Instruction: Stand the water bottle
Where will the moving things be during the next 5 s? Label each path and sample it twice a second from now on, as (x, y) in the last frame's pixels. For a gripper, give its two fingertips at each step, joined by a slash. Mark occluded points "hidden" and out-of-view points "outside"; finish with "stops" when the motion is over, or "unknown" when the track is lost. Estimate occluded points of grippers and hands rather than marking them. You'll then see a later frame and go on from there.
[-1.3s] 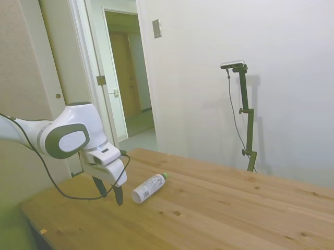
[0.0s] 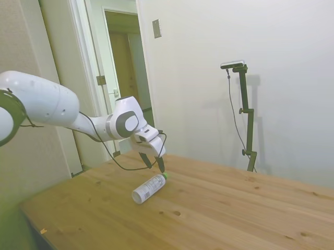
white water bottle with green cap: (149, 189) (149, 189) (149, 189) (149, 188) (156, 183) (166, 175) (176, 167) (196, 159) (203, 160) (205, 164) (204, 164)
robot gripper: (150, 168)/(163, 173) (157, 174)/(170, 179) (161, 177)/(171, 182) (164, 178)/(170, 183) (169, 171)/(174, 175) (177, 157)/(180, 162) (184, 144)/(187, 148) (201, 137)/(203, 142) (206, 138)/(209, 143) (207, 142)/(211, 148) (200, 142)/(205, 149)

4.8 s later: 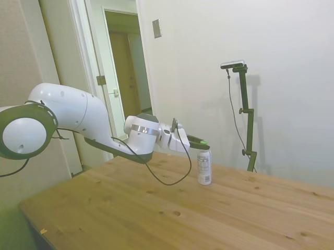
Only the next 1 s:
robot gripper: (205, 142)/(210, 148) (193, 143)/(198, 151) (165, 157)/(168, 161)

